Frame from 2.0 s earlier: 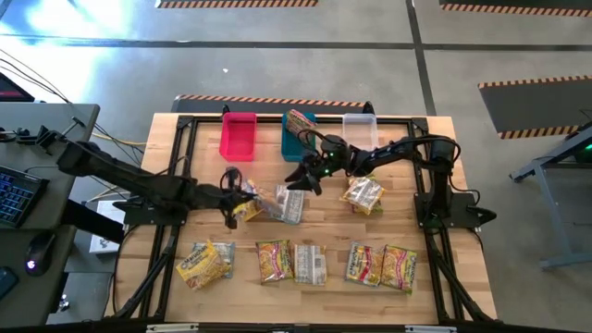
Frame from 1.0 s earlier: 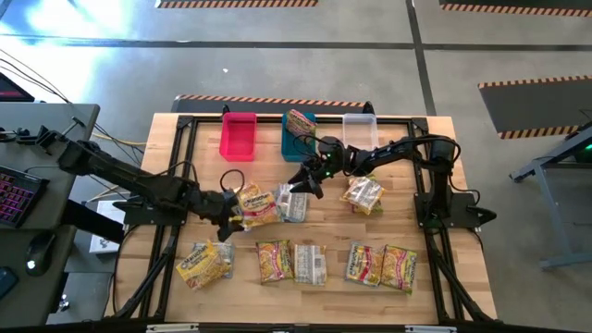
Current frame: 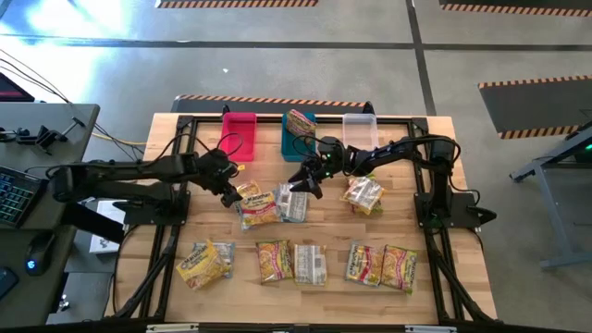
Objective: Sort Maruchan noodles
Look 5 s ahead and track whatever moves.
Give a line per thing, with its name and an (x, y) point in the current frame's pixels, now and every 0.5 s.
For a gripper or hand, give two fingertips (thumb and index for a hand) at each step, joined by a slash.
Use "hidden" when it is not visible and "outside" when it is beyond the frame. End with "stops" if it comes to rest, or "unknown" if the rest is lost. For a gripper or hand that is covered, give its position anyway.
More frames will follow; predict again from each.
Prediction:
blue-edged Maruchan noodle packet: (259, 210) (260, 210) (261, 206) (264, 199) (263, 172) (263, 151) (264, 144) (266, 140) stops
robot's left gripper: (236, 192)/(242, 199) (244, 198)/(248, 206) (246, 200)/(247, 203) (253, 192)/(253, 192) (251, 166)/(251, 166) (246, 139)/(246, 139) (247, 137)/(247, 137) (249, 135)/(249, 135) (251, 130)/(251, 130) (251, 129)/(251, 129) (247, 130)/(249, 135)
robot's right gripper: (290, 190)/(288, 183) (290, 190)/(288, 183) (290, 190)/(288, 183) (290, 190)/(288, 183) (290, 185)/(289, 177) (295, 176)/(294, 167) (296, 158)/(295, 148) (291, 153)/(289, 140) (279, 152)/(278, 138) (275, 143)/(276, 132) (275, 147)/(275, 140)

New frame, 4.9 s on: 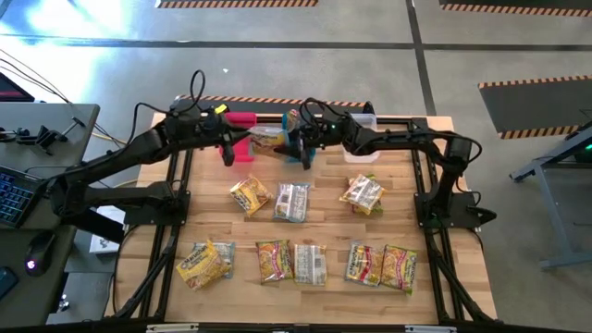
blue-edged Maruchan noodle packet: (268, 141) (266, 144) (266, 147) (268, 148) (270, 148) (267, 144) (255, 135) (242, 116) (240, 118) stops
hand on the left: outside outside outside outside outside outside outside (179, 315)/(174, 301) (187, 301)/(183, 287) (190, 297)/(186, 282) (190, 296)/(186, 281)
robot's left gripper: (249, 129)/(250, 132) (236, 132)/(240, 140) (249, 133)/(253, 146) (265, 134)/(266, 148) (266, 137)/(268, 150) (265, 143)/(265, 149) (245, 129)/(245, 133) (237, 111)/(237, 115) stops
robot's right gripper: (275, 149)/(274, 140) (276, 149)/(275, 144) (276, 151)/(275, 145) (277, 153)/(276, 147) (277, 152)/(276, 146) (276, 150)/(275, 143) (282, 138)/(282, 128) (296, 132)/(296, 129) stops

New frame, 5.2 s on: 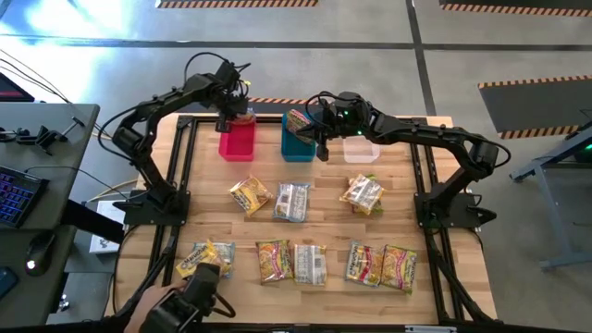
robot's left gripper: (235, 112)/(235, 116) (237, 117)/(236, 121) (236, 112)/(236, 119) (235, 109)/(236, 118) (233, 104)/(233, 115) (234, 93)/(235, 104) (268, 124)/(268, 125) (274, 149)/(274, 149) (270, 179)/(270, 179) (235, 213)/(236, 217) (202, 234)/(207, 241)
robot's right gripper: (297, 133)/(297, 133) (297, 133)/(297, 133) (297, 133)/(297, 133) (297, 134)/(297, 133) (297, 134)/(297, 134) (299, 134)/(299, 134) (306, 145)/(306, 145) (307, 152)/(307, 152) (303, 159)/(303, 159) (302, 187)/(302, 186) (305, 203)/(304, 197)

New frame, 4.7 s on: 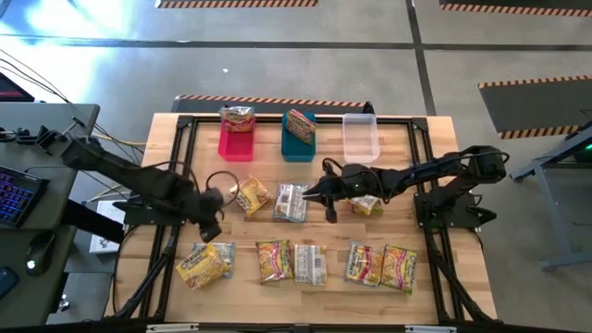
yellow Maruchan noodle packet: (203, 265) (203, 265) (203, 265) (203, 265) (203, 265) (204, 265) (204, 265) (211, 269) (217, 269) stops
blue and white noodle packet: (214, 260) (214, 260) (213, 260) (212, 261) (213, 260) (213, 260) (214, 260) (225, 267) (230, 271) stops
robot's left gripper: (213, 224)/(216, 229) (204, 233)/(208, 242) (208, 238)/(209, 248) (209, 243)/(209, 244) (220, 242)/(220, 242) (187, 256)/(190, 263) (188, 255)/(192, 265) (203, 257)/(203, 257) (220, 242)/(220, 242) (203, 243)/(209, 248) (212, 250)/(218, 255)
robot's right gripper: (303, 197)/(303, 195) (306, 205)/(305, 199) (306, 209)/(305, 202) stops

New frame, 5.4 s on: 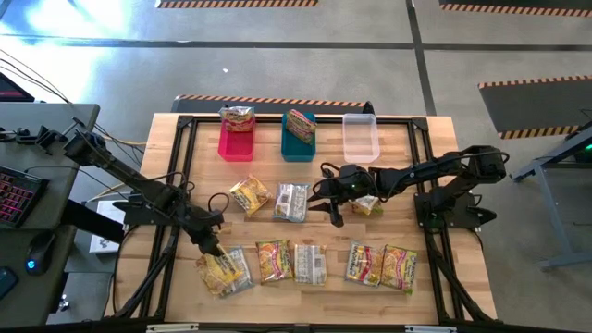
yellow Maruchan noodle packet: (219, 269) (228, 258) (259, 209) (263, 198) (263, 188) (263, 183) (267, 176) (293, 140) (346, 113) (360, 116) (361, 118)
hand on the right: outside outside outside outside outside outside outside outside (401, 319)/(405, 307) (407, 302)/(412, 289) (405, 296)/(410, 283)
robot's left gripper: (216, 253)/(219, 257) (231, 252)/(231, 252) (258, 206)/(258, 206) (262, 188)/(262, 188) (263, 176)/(263, 176) (263, 172)/(263, 172) (260, 165)/(261, 169) (256, 160)/(256, 164) (263, 156)/(263, 156) stops
robot's right gripper: (308, 209)/(307, 203) (307, 207)/(306, 201) (296, 211)/(296, 199) (274, 207)/(273, 191) (266, 186)/(268, 172) (264, 188)/(264, 178) (265, 177)/(266, 172) (295, 142)/(296, 138) (352, 115)/(352, 110) (361, 117)/(361, 113) (361, 119)/(361, 114)

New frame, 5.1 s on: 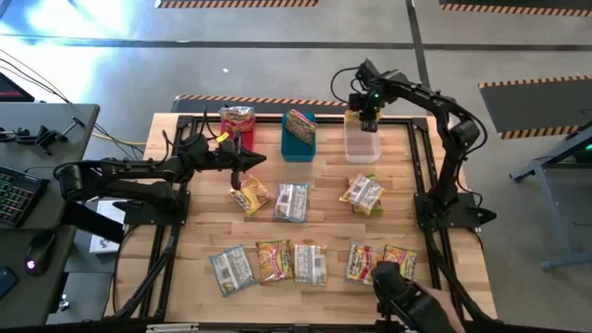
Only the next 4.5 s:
hand on the right: (404, 295)/(410, 282) (402, 294)/(409, 281) (399, 290)/(404, 274) outside outside outside outside outside outside (327, 312)/(331, 299)
robot's right gripper: (360, 120)/(360, 115) (360, 122)/(361, 116) (359, 116)/(360, 106) (348, 98)/(352, 89) (315, 112)/(321, 105) (301, 122)/(310, 113) (295, 129)/(303, 120) (296, 132)/(302, 124) (298, 129)/(300, 126) (296, 120)/(297, 117)

